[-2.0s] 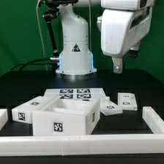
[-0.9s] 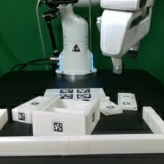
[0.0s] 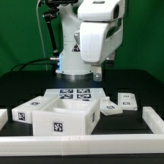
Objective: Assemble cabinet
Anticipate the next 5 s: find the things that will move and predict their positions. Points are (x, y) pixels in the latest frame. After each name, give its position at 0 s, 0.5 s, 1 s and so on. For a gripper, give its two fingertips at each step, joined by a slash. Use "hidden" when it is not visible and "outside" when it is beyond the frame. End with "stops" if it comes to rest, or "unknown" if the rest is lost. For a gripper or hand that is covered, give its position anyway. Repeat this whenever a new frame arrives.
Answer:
white cabinet body: (67, 117) (67, 117) (67, 117) (67, 117) (67, 117) (67, 117) (66, 117) (70, 117) (81, 118) (92, 119) (100, 120)
gripper: (97, 80)/(106, 70) (80, 94)/(91, 82) (80, 100)/(90, 88) (82, 107)/(91, 96) (82, 111)/(91, 100) (86, 108)/(89, 104) (88, 106)/(88, 106) (90, 106)/(91, 105) (93, 106)/(93, 105) (103, 106)/(103, 106) (106, 107)/(106, 106)

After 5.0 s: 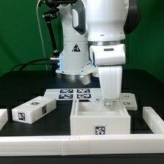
white cabinet body: (100, 120) (126, 120) (127, 121) (126, 121) stops
white cabinet door: (107, 106) (107, 106) (107, 106) (107, 106) (107, 106) (107, 106) (107, 106) (107, 106) (107, 106) (107, 106) (102, 106)
gripper: (106, 107)/(106, 106) (127, 107)/(127, 107) (132, 108)/(132, 107) (128, 102)/(125, 96) (120, 91)/(122, 84) (119, 92)/(122, 84) (126, 93)/(128, 85) (127, 93)/(129, 86) (126, 99)/(128, 91) (126, 103)/(128, 94) (127, 100)/(127, 97)

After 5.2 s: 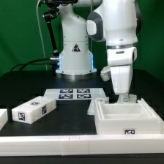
white cabinet door: (126, 102) (127, 102) (126, 90) (125, 92) (125, 94) (126, 95) (126, 94) (127, 94) (127, 95) (128, 96) (132, 99)
gripper: (126, 100)/(127, 99) (127, 99)/(127, 99) (125, 88)/(125, 87) (125, 89)/(125, 88) (126, 89)/(126, 88) (126, 92)/(125, 91) (125, 91)/(125, 90) (126, 91)/(126, 90) (127, 92)/(126, 91) (127, 92)/(126, 91) (131, 96)/(131, 95)

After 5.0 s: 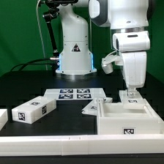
white cabinet door: (132, 99) (132, 101) (133, 103) (134, 106) (135, 109) stops
gripper: (131, 96)/(131, 95) (132, 97)/(131, 97) (133, 101)/(133, 100) (134, 107)/(134, 106) (134, 105)/(134, 104) (128, 96)/(126, 89) (115, 89)/(119, 81) (112, 88)/(118, 82) (103, 91)/(111, 85) (94, 99)/(103, 91) (94, 105)/(103, 96)

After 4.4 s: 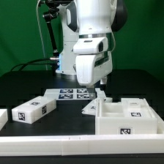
white cabinet door: (97, 106) (97, 106) (97, 106) (98, 105) (101, 101) (103, 97) (104, 94) (105, 94) (108, 93) (109, 94) (109, 96)
gripper: (94, 98)/(102, 91) (94, 103)/(103, 95) (95, 105)/(102, 98) (98, 103)/(100, 101) (102, 99)/(103, 98) (104, 91)/(105, 91) (105, 90)/(105, 90) (104, 91)/(104, 90) (108, 90)/(108, 89) (108, 91)/(108, 90) (108, 93)/(108, 93)

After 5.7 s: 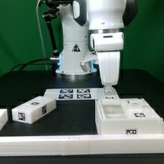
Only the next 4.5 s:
white cabinet door: (109, 96) (111, 99) (113, 104) (115, 109) stops
gripper: (108, 94)/(107, 93) (109, 96)/(109, 96) (111, 101)/(111, 100) (113, 107)/(113, 106) (114, 108)/(113, 106) (112, 98)/(110, 91) (103, 80)/(111, 77) (105, 81)/(111, 78) (101, 83)/(117, 79) (99, 86)/(123, 82)

